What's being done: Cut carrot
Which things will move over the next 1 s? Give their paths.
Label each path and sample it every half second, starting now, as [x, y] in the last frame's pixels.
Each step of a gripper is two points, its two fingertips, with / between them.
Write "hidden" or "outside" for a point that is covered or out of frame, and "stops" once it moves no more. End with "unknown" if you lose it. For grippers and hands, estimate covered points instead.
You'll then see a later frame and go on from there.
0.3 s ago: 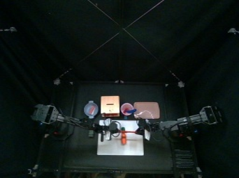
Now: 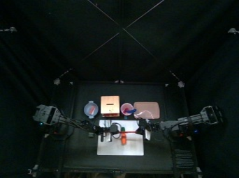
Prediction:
robot's left gripper: [119, 133]/[119, 136] [121, 137]/[121, 141] [121, 137]/[121, 140]
robot's right gripper: [136, 132]/[136, 132] [138, 138]/[138, 137] [138, 138]/[138, 138]

